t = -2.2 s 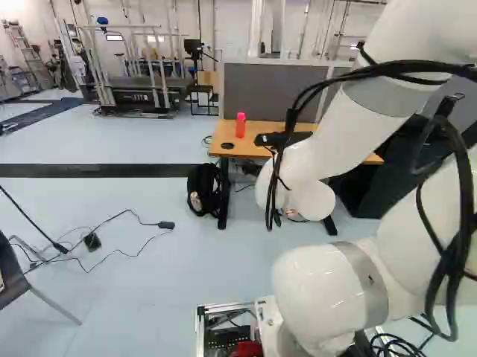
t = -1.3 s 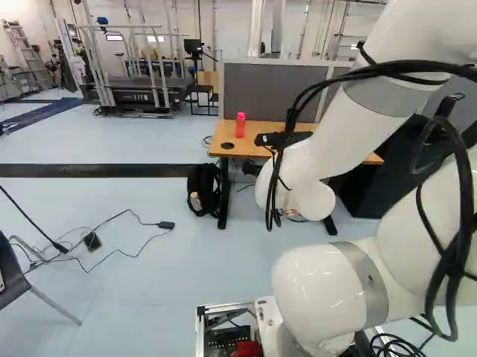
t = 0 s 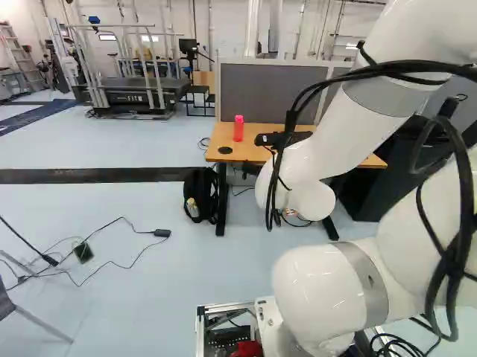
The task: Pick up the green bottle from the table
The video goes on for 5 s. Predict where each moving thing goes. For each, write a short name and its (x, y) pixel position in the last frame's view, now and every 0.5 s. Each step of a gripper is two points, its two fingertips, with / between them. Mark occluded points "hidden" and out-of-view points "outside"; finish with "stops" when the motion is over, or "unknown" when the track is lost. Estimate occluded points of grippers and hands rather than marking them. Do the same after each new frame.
green bottle with orange cap: hidden (321, 124) (308, 123) (295, 123) (278, 123) (262, 124) (251, 127) (245, 132) (244, 137) (247, 142) (251, 148)

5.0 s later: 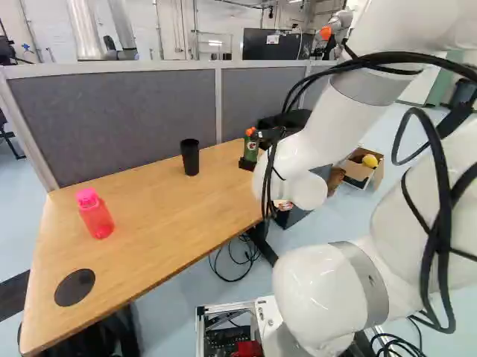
robot's right gripper: (242, 157)/(273, 156) (237, 151)/(266, 150) (234, 146)/(262, 145) (232, 147)/(259, 146) (231, 147)/(257, 146) (233, 145)/(252, 144) (237, 140)/(249, 140) (239, 138)/(251, 137) (240, 141)/(253, 140) (242, 146)/(256, 145) (244, 147)/(257, 147)

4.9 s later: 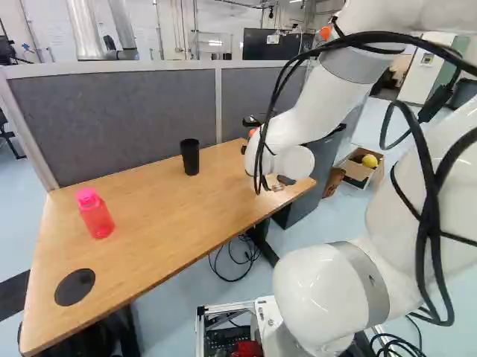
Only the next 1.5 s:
green bottle with orange cap: (254, 151) (259, 157) (263, 163) (267, 170)
robot's right gripper: (243, 147)/(257, 146) (247, 151)/(261, 151) (251, 157)/(266, 156) (253, 159)/(267, 158)

